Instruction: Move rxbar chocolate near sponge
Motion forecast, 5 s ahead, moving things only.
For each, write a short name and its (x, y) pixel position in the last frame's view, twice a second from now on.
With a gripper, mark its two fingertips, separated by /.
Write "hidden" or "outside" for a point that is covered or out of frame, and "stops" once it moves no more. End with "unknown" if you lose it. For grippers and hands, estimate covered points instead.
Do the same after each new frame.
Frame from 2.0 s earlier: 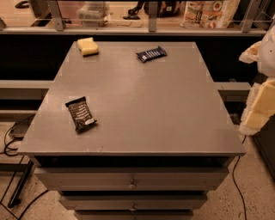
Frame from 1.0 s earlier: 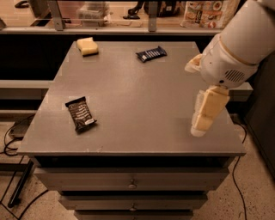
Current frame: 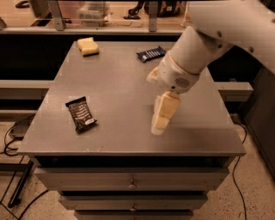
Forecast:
black chocolate rxbar: (81, 114) (81, 114) (81, 114) (81, 114) (81, 114) (81, 114) (81, 114) (80, 115) (89, 97) (98, 76) (100, 82)
robot gripper: (156, 132)/(148, 79) (150, 133)/(142, 80) (143, 133)/(135, 82) (122, 133)/(114, 83) (107, 133)/(98, 86) (94, 133)/(84, 88) (82, 133)/(72, 94) (78, 128)/(72, 100) (85, 107)/(80, 83) (93, 85)/(89, 62) (95, 91)/(91, 69)

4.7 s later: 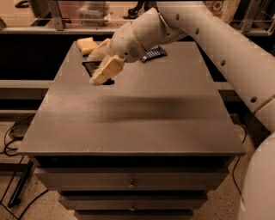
black chocolate rxbar: (98, 73) (102, 83) (109, 86) (114, 79) (114, 73) (111, 69) (110, 64) (109, 63) (106, 58) (105, 55) (103, 53)
robot gripper: (93, 82)/(89, 59) (97, 92)/(94, 70) (102, 93)/(104, 73) (106, 84)/(109, 67) (105, 77)/(110, 62) (102, 71)/(109, 57) (100, 67)/(109, 52) (100, 66)/(108, 52) (98, 61)/(106, 47) (96, 57)/(106, 44) (94, 53)/(105, 41)

